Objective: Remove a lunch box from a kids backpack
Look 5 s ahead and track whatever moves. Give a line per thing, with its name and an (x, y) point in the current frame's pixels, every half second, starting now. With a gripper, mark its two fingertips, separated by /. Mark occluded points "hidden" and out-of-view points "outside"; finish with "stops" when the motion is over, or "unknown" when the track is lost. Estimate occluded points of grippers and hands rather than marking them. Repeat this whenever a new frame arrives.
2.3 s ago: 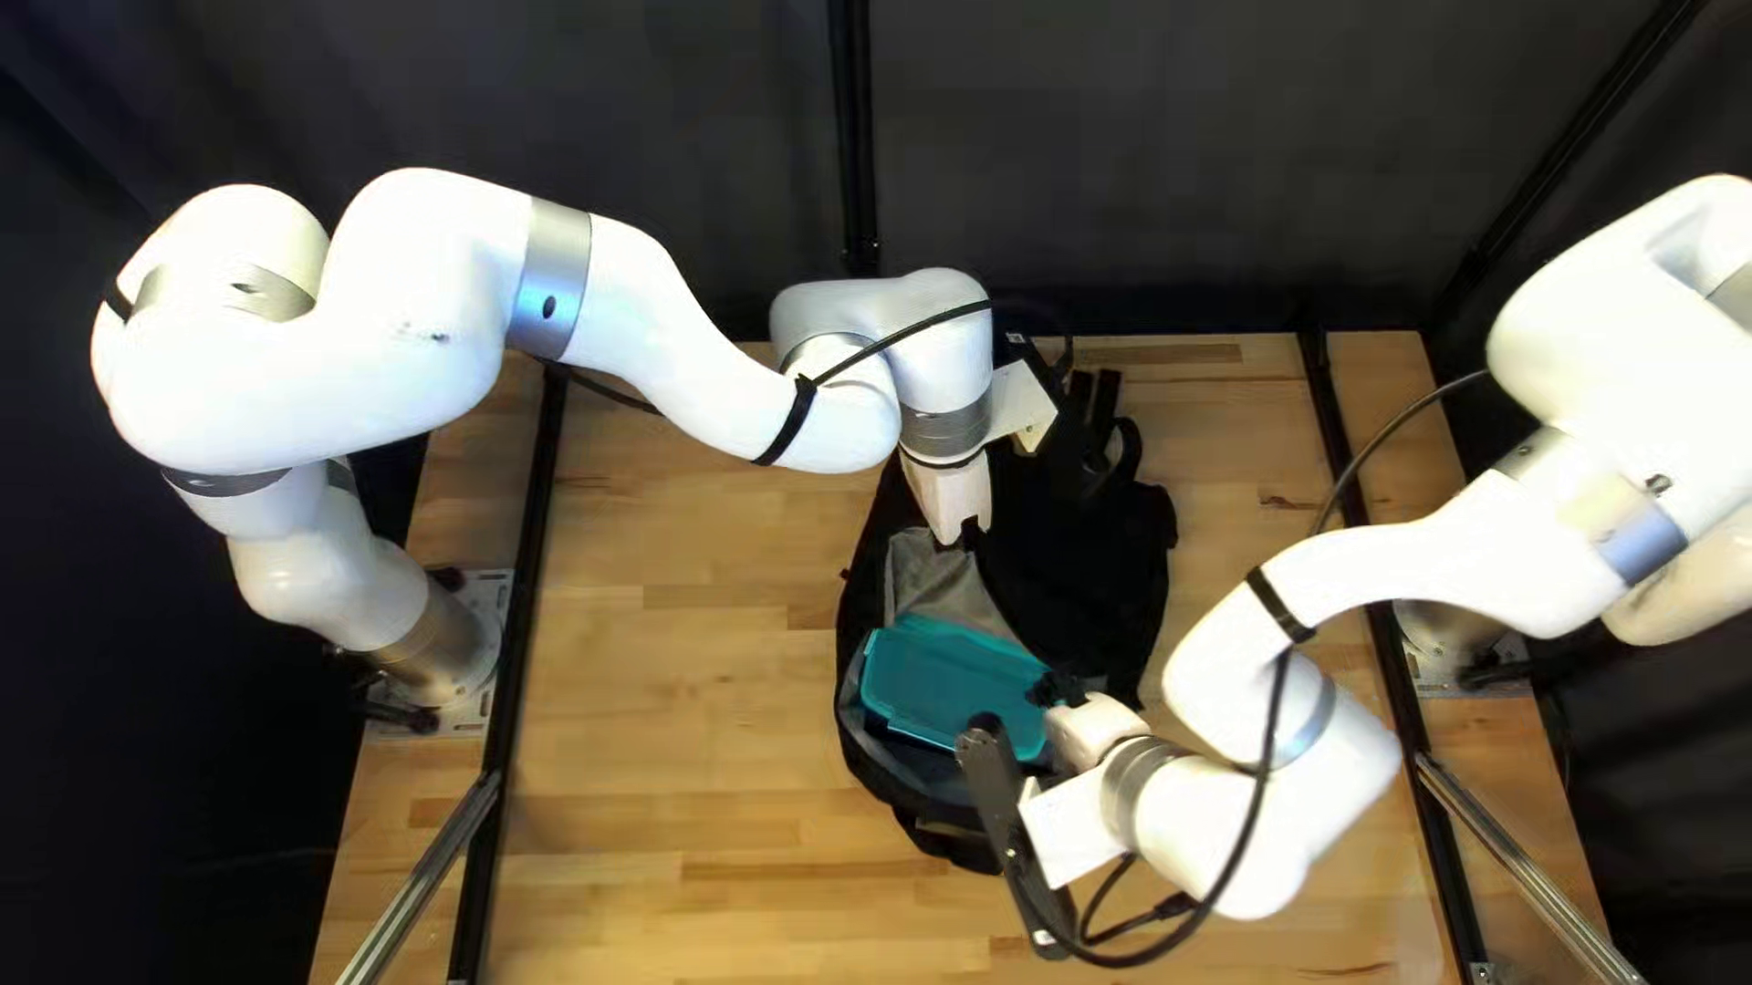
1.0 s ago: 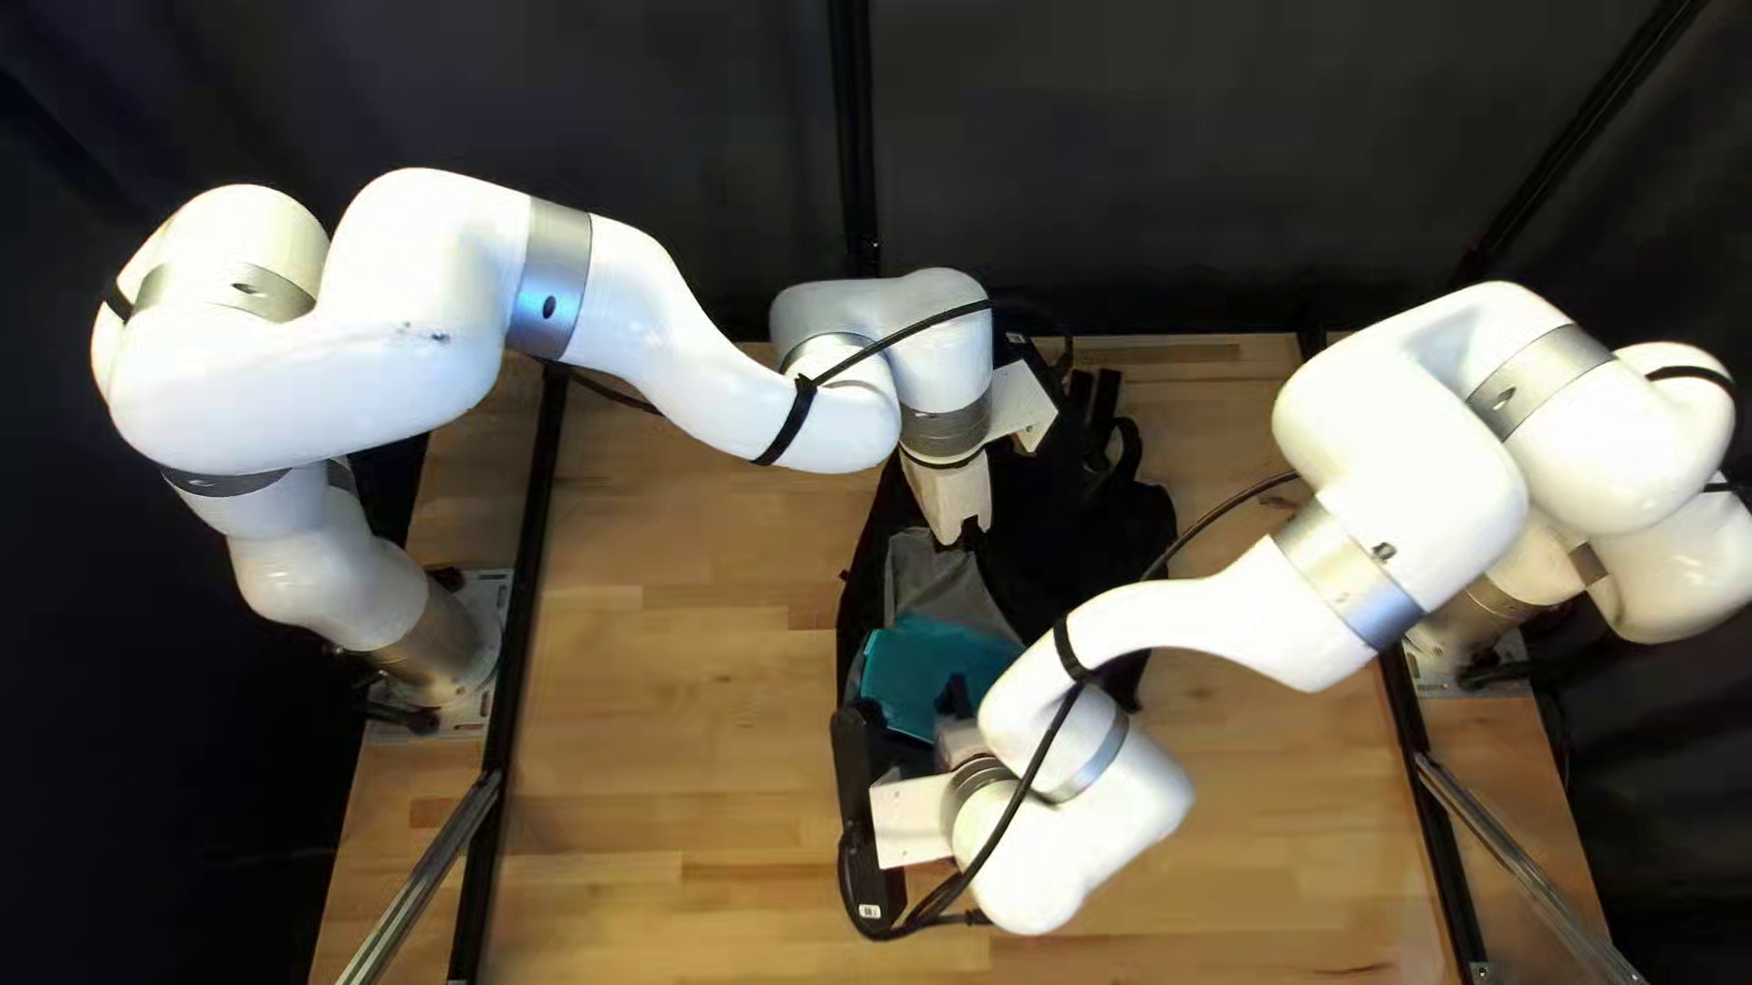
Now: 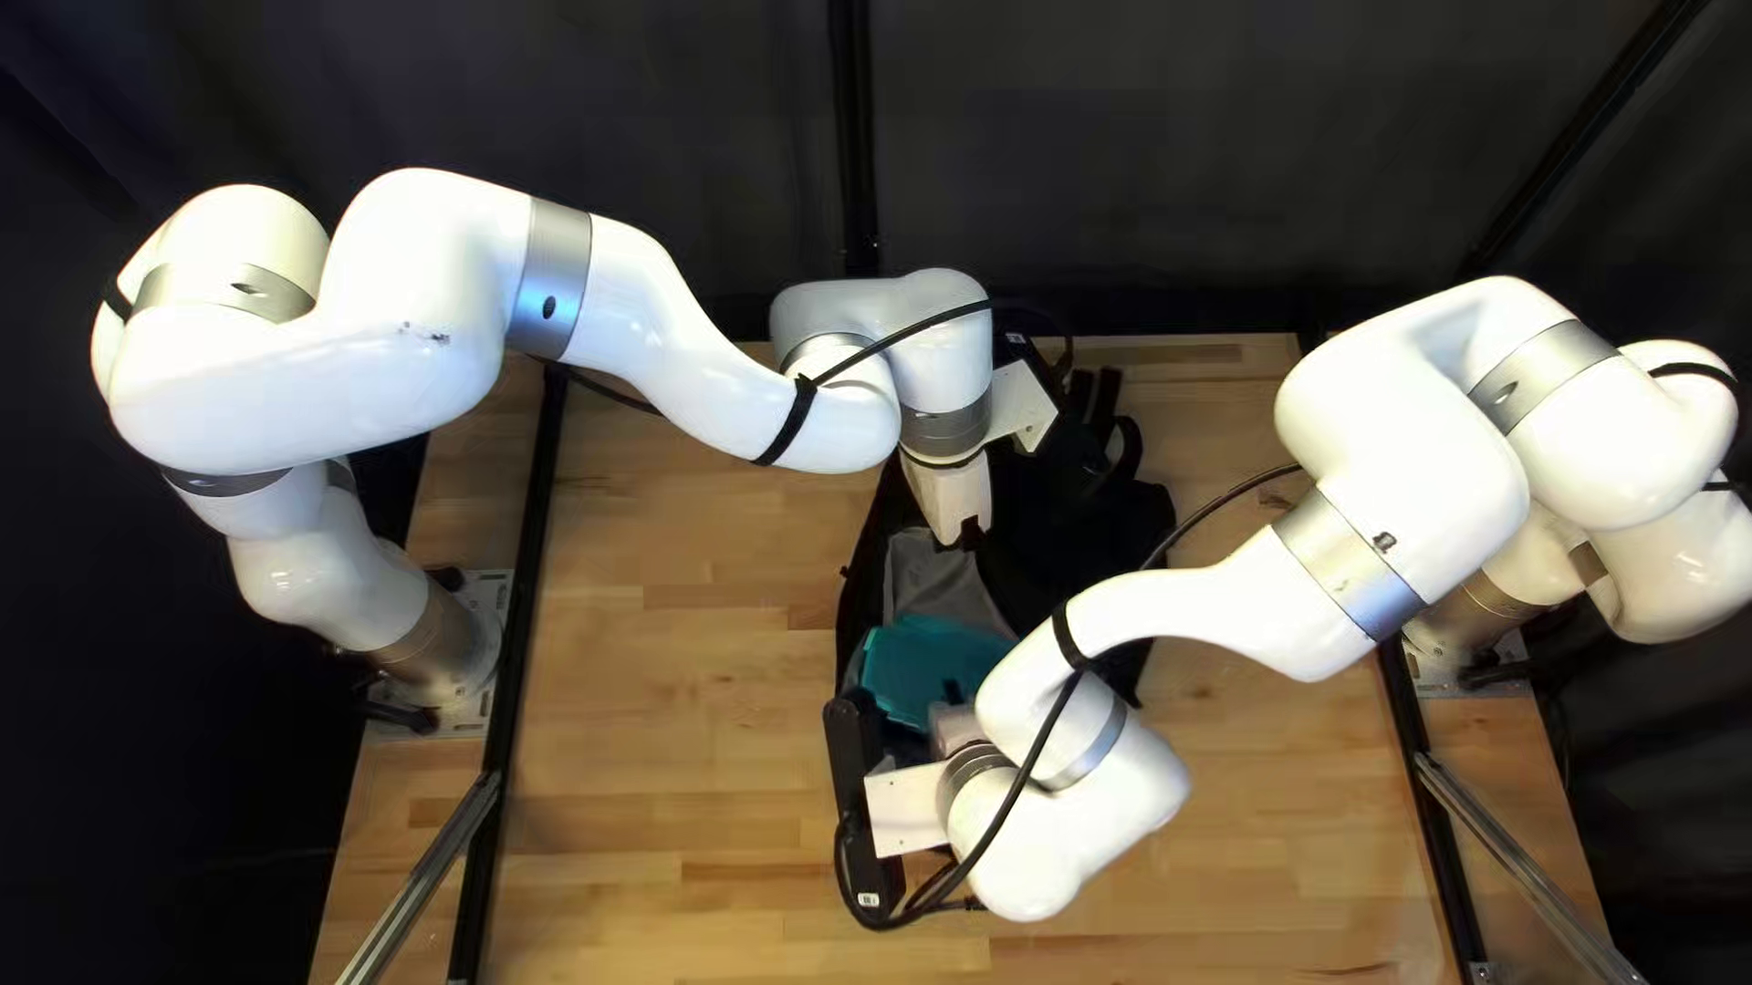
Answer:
teal lunch box: (947, 687) (944, 687) (947, 686) (953, 698) (967, 716) (988, 736) (1044, 761) (1132, 790) (1172, 711) (1210, 628) (1248, 546)
robot's right gripper: (947, 732)/(947, 732) (953, 710)/(953, 710) (959, 699)/(959, 699) (946, 721)/(946, 721) (956, 743)/(956, 743) (978, 757)/(978, 757) (1044, 795)/(1044, 795) (1155, 848)/(1155, 848) (1271, 818)/(1271, 818) (1305, 683)/(1305, 683) (1279, 578)/(1279, 578)

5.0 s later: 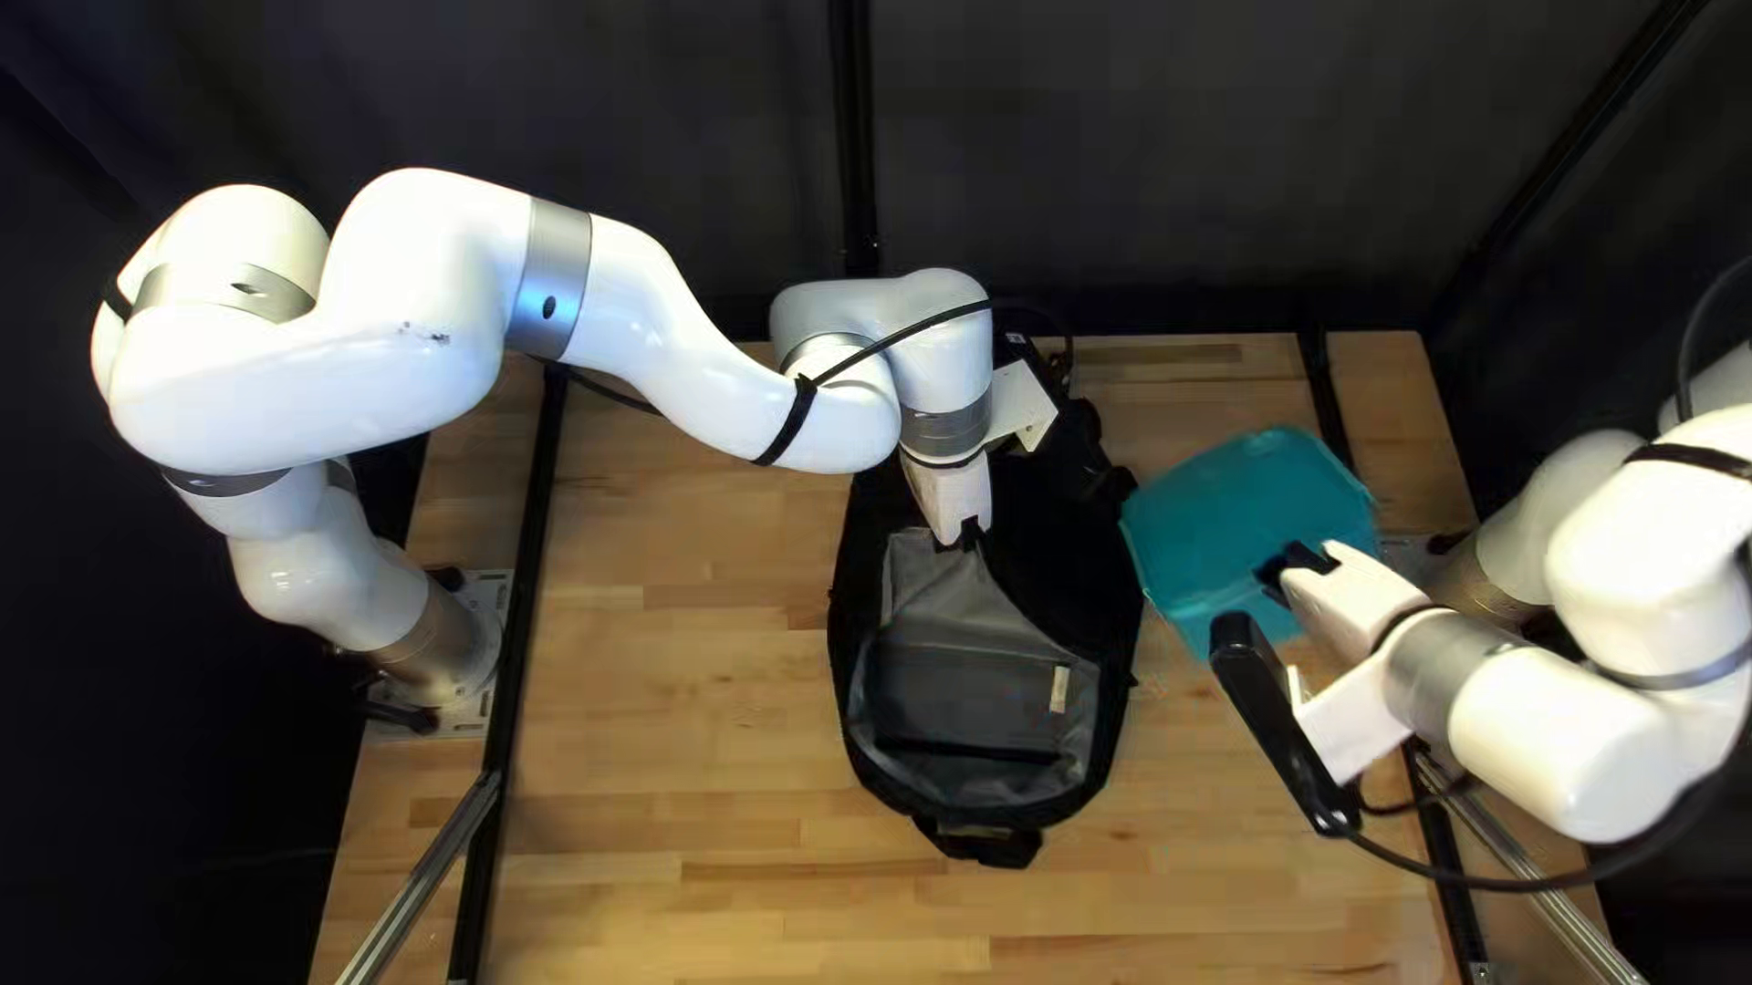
teal lunch box: (1251, 539) (1217, 476) (1229, 471) (1245, 477) (1244, 491) (1239, 506) stops
robot's left gripper: (947, 536)/(947, 536) (947, 536)/(947, 536) (947, 536)/(947, 536) (947, 536)/(947, 536) (947, 536)/(947, 536) (947, 536)/(947, 536) (947, 536)/(947, 536) (946, 536)/(946, 536) (951, 582)/(963, 607) (947, 627)/(986, 715) (869, 582)/(904, 681)
robot's right gripper: (1277, 575)/(1277, 575) (1244, 525)/(1244, 525) (1261, 506)/(1261, 506) (1275, 500)/(1275, 500) (1309, 558)/(1282, 490) (1307, 593)/(1281, 524) (1335, 486)/(1307, 403) (1359, 363)/(1339, 264) (1365, 328)/(1348, 226) stops

